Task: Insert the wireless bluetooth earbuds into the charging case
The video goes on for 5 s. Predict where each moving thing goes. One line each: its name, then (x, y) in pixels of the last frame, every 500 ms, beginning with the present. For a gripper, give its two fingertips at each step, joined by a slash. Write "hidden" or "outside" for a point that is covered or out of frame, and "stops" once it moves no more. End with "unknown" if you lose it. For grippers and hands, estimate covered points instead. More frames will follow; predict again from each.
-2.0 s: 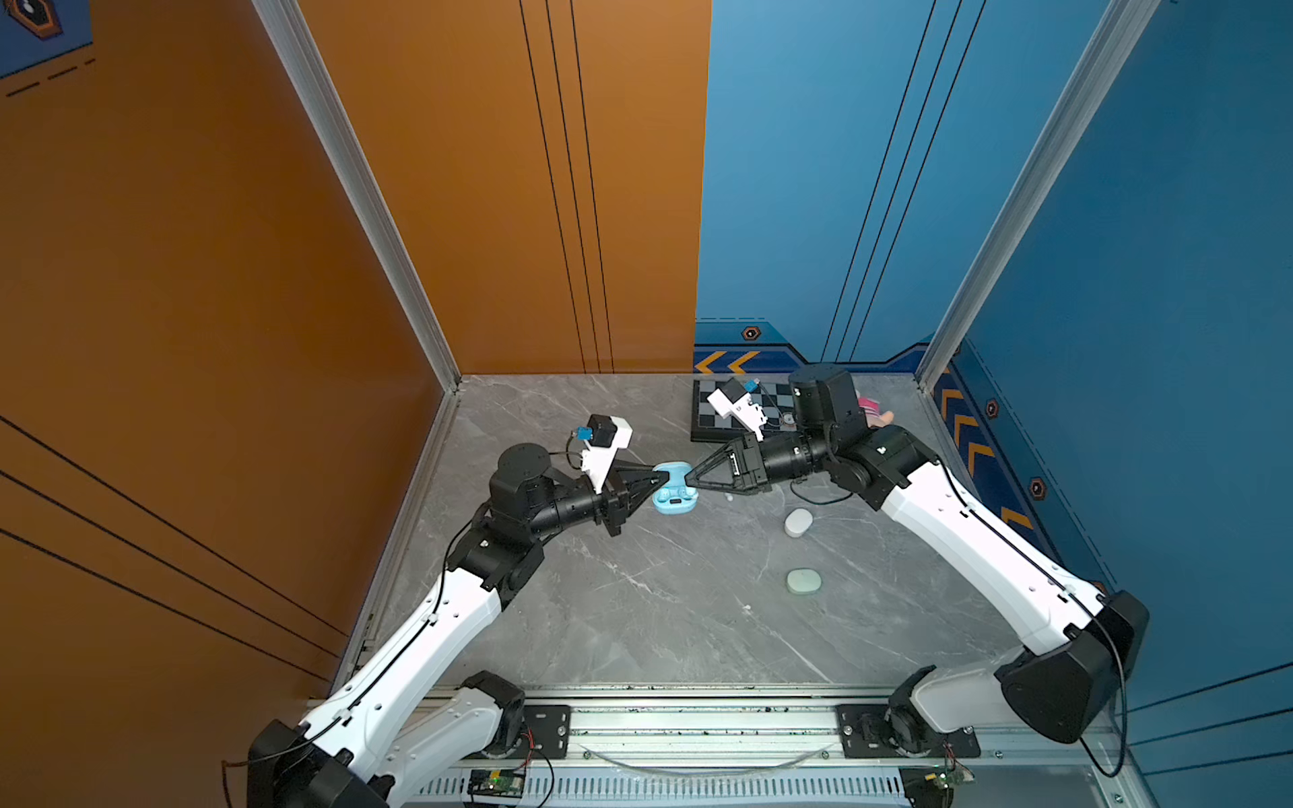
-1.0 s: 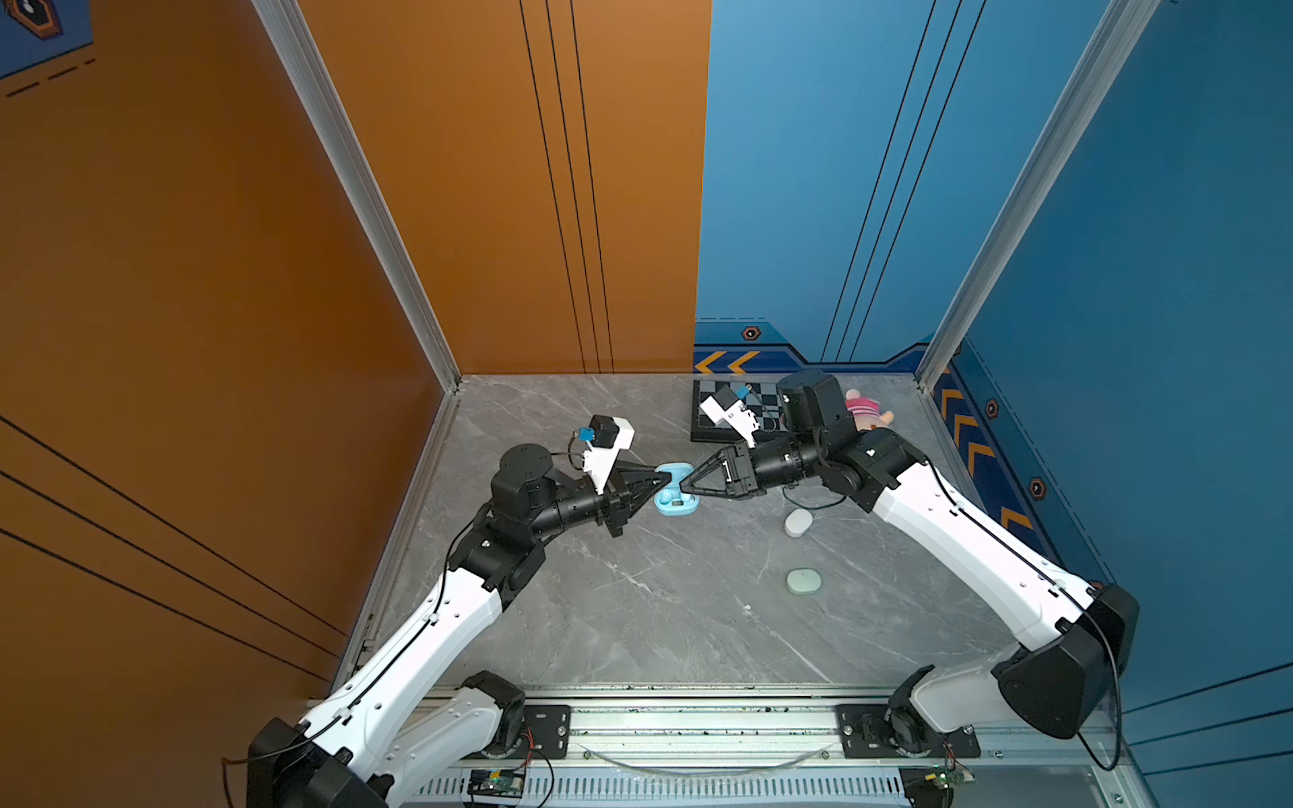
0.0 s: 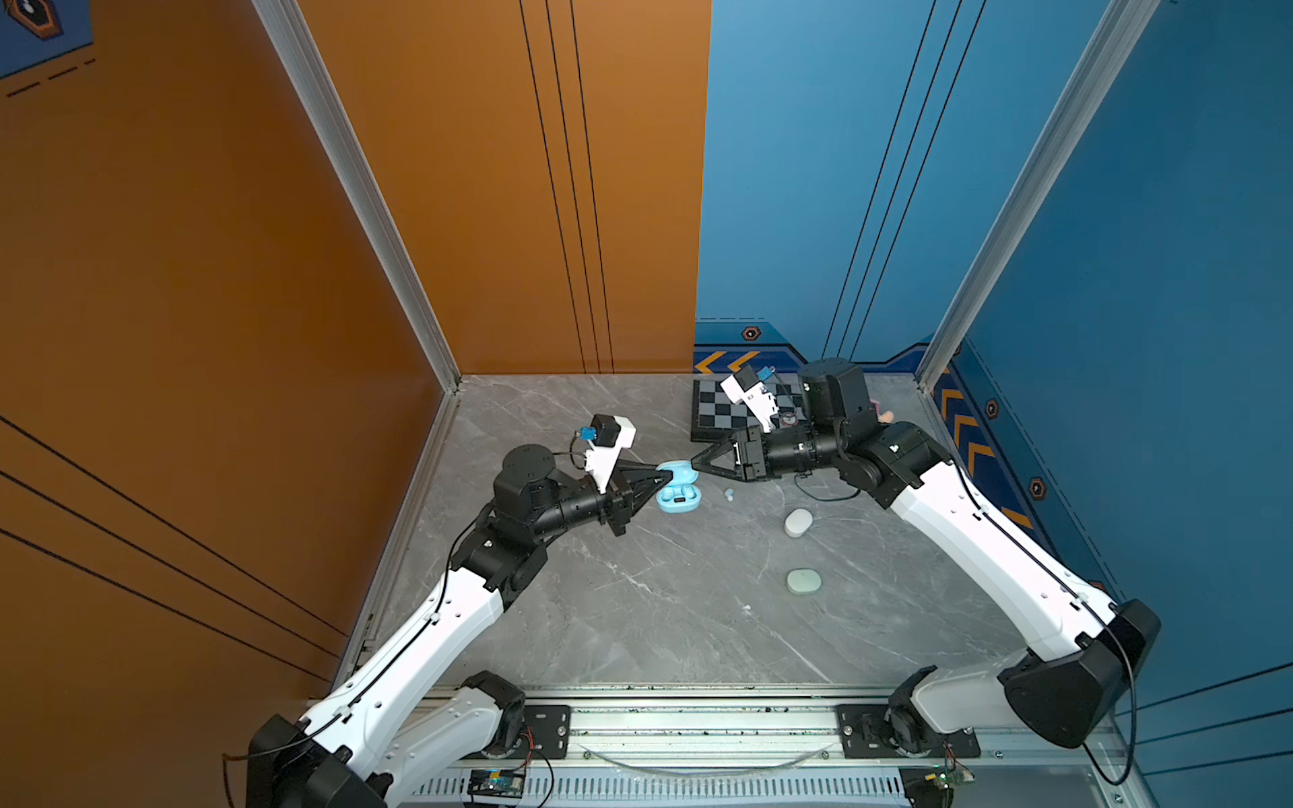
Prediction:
light blue charging case: (677, 487) (675, 483) (659, 485) (653, 492) (648, 499) (643, 502) (638, 499) (636, 499) (634, 499) (636, 499) (642, 482)
light blue earbud: (685, 497) (683, 493) (669, 495) (663, 500) (658, 506) (652, 508) (648, 505) (646, 505) (644, 505) (646, 505) (652, 488)
light blue earbud: (729, 495) (729, 495) (729, 495) (729, 495) (729, 495) (729, 495) (729, 495) (729, 495) (729, 497) (733, 475) (706, 452)
robot's left gripper: (669, 472)/(671, 475) (665, 467)/(668, 470) (647, 470)/(650, 473) (644, 489)/(646, 492) (636, 492)/(639, 495) (629, 487)/(633, 490) (626, 485)/(629, 488) (623, 485)/(626, 487) (620, 485)/(624, 487) (623, 485)/(626, 488) (629, 472)/(632, 474)
robot's right gripper: (693, 464)/(700, 465) (708, 442)/(717, 444) (758, 454)/(776, 463) (726, 474)/(744, 484) (719, 477)/(734, 484) (722, 479)/(737, 486) (721, 487)/(734, 492) (722, 490)/(732, 493) (725, 492)/(732, 494) (728, 467)/(734, 469) (701, 439)/(705, 441)

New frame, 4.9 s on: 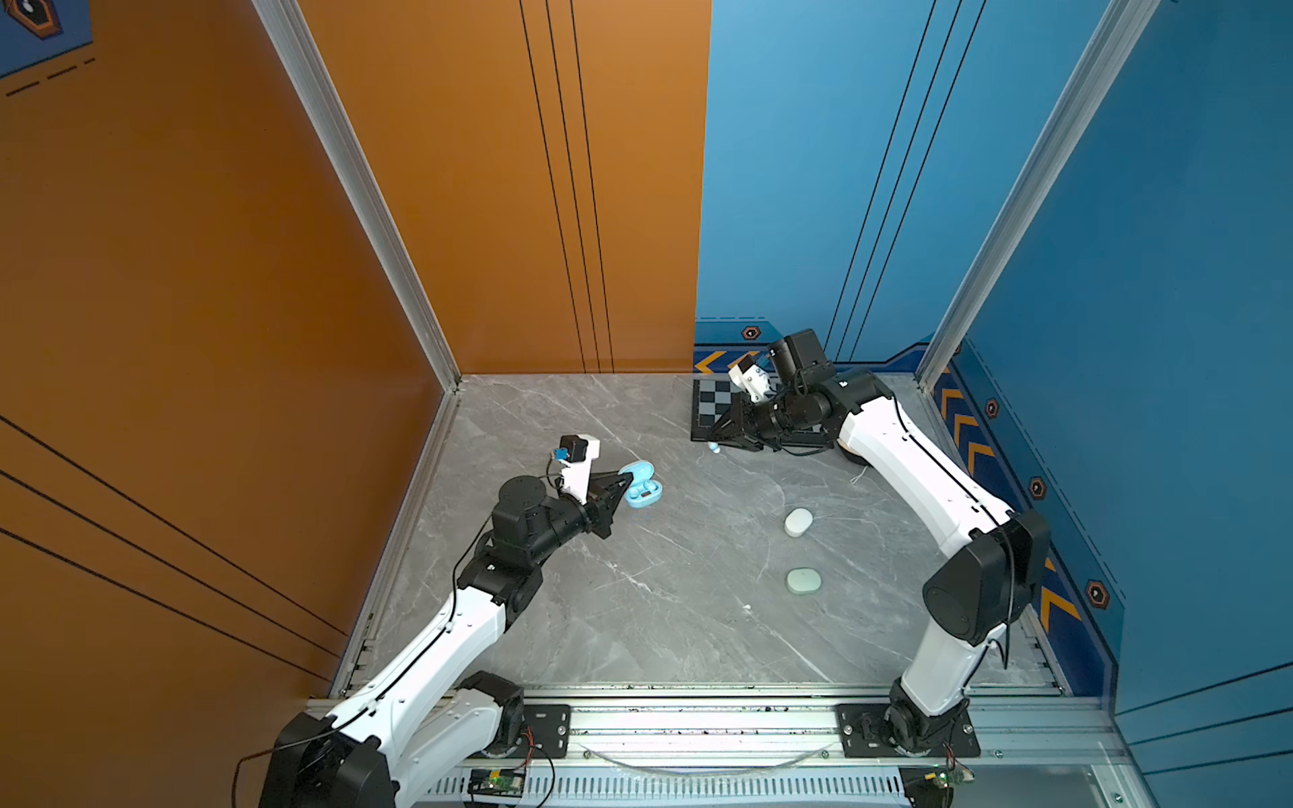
light blue charging case: (640, 485) (649, 468) (652, 466) (655, 465) (655, 466) (655, 467) (660, 463) (703, 507) (735, 553) (743, 568) (743, 571)
light blue earbud: (651, 491) (659, 472) (663, 471) (665, 471) (665, 472) (665, 473) (672, 471) (712, 515) (742, 561) (750, 574) (752, 576)
light blue earbud: (713, 448) (671, 467) (657, 467) (646, 467) (646, 472) (648, 476) (656, 475) (696, 517) (728, 563) (736, 578) (737, 580)
robot's left gripper: (627, 474)/(630, 476) (638, 455)/(641, 457) (643, 453)/(646, 455) (643, 453)/(646, 455) (642, 453)/(645, 455) (643, 456)/(646, 457) (646, 450)/(649, 452) (691, 486)/(694, 489) (730, 546)/(732, 550) (732, 550)/(744, 564) (702, 507)/(738, 547)
robot's right gripper: (707, 438)/(711, 440) (657, 461)/(661, 463) (643, 457)/(646, 458) (643, 461)/(646, 462) (639, 467)/(643, 468) (640, 461)/(650, 465) (643, 428)/(652, 432) (733, 415)/(746, 423) (795, 497)/(812, 507) (798, 504)/(817, 515) (786, 522)/(811, 528)

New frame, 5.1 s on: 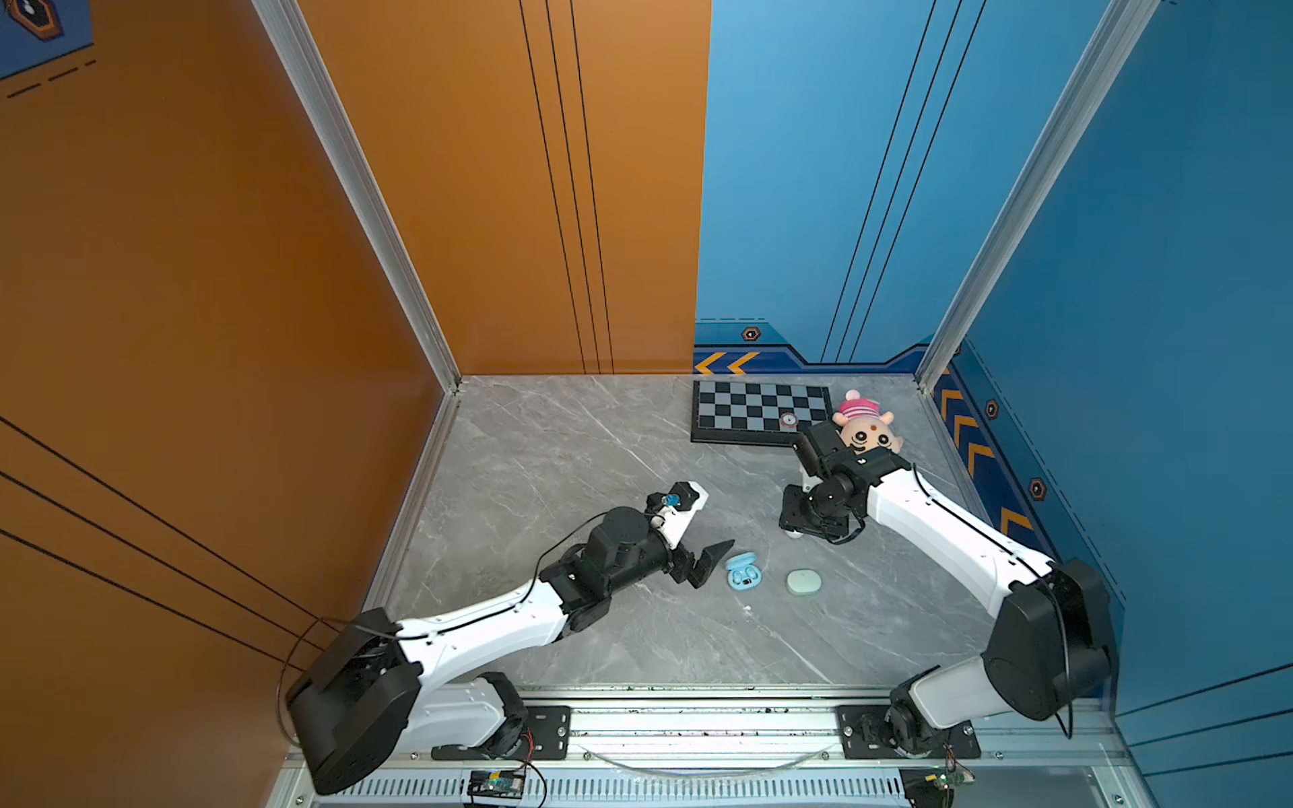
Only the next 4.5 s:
robot's left gripper: (694, 501)/(731, 541) (601, 491)/(648, 518) (590, 498)/(639, 518) (578, 497)/(626, 506) (575, 494)/(624, 502) (568, 488)/(618, 495) (485, 495)/(537, 486) (501, 495)/(549, 490) (506, 490)/(553, 488) (509, 487)/(557, 486)
robot's right gripper: (781, 523)/(805, 528) (732, 533)/(758, 531) (744, 555)/(771, 551) (739, 546)/(765, 543) (735, 554)/(760, 551) (741, 557)/(766, 552) (851, 480)/(881, 481) (870, 511)/(896, 516) (835, 481)/(883, 485) (837, 479)/(886, 484)

